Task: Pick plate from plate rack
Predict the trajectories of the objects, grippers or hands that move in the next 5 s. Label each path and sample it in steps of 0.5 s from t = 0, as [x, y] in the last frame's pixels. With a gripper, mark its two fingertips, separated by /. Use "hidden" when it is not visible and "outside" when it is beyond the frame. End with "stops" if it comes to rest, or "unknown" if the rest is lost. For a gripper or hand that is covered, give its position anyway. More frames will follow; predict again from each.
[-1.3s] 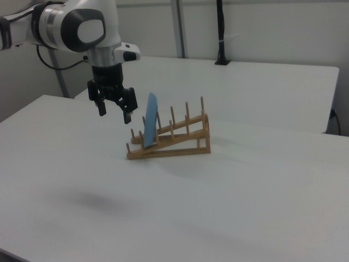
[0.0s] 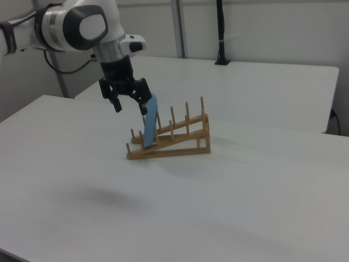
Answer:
blue plate: [151, 120] [151, 120] [151, 120] [151, 120] [151, 118] [146, 109] [135, 93] [136, 111] [144, 150] [152, 188] [152, 188]
gripper: [145, 113]/[122, 111] [152, 93]/[131, 97] [154, 93]/[141, 99] [157, 97]/[151, 101] [156, 96]/[154, 98] [156, 89]/[155, 90] [149, 72]/[148, 73] [148, 103]/[146, 102] [161, 154]/[159, 154] [182, 189]/[180, 188] [187, 196]/[177, 192]

